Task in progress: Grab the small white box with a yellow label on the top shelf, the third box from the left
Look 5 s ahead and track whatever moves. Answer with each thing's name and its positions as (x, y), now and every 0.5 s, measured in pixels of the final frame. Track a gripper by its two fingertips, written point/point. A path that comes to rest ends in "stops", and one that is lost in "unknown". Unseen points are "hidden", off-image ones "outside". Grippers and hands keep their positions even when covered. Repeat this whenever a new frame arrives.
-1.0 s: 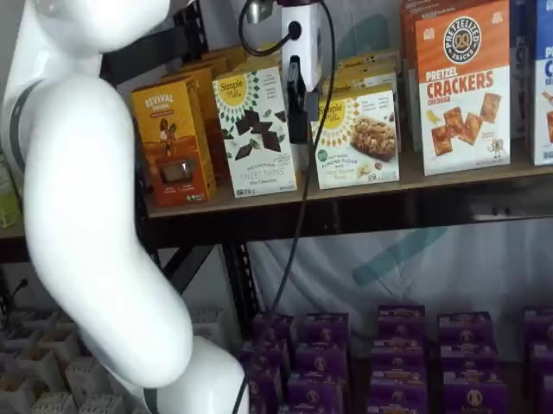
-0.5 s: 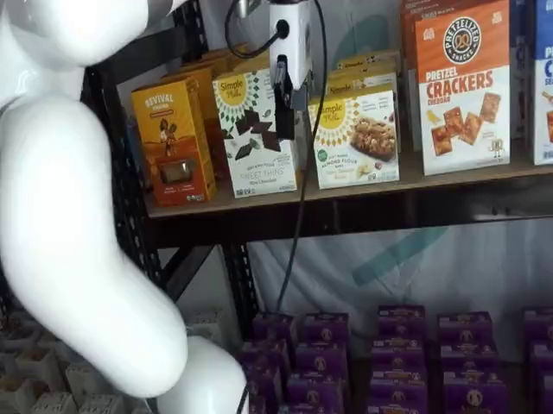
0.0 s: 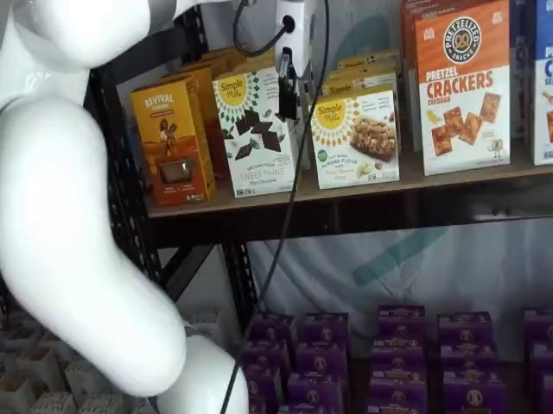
white and yellow almond flour bars box: (354, 137) (354, 137) (354, 137) (354, 137) (354, 137) (354, 137) (354, 137) (354, 137) (354, 137) (353, 138) (340, 142)
gripper: (289, 116)/(302, 80) (316, 116)/(324, 81) (331, 123)/(338, 95) (336, 130)/(342, 106) (337, 132)/(344, 112) (337, 132)/(343, 113) (339, 131)/(344, 116) (340, 131)/(344, 119) (341, 131)/(343, 121) (341, 131)/(343, 123) (329, 132)/(332, 126)

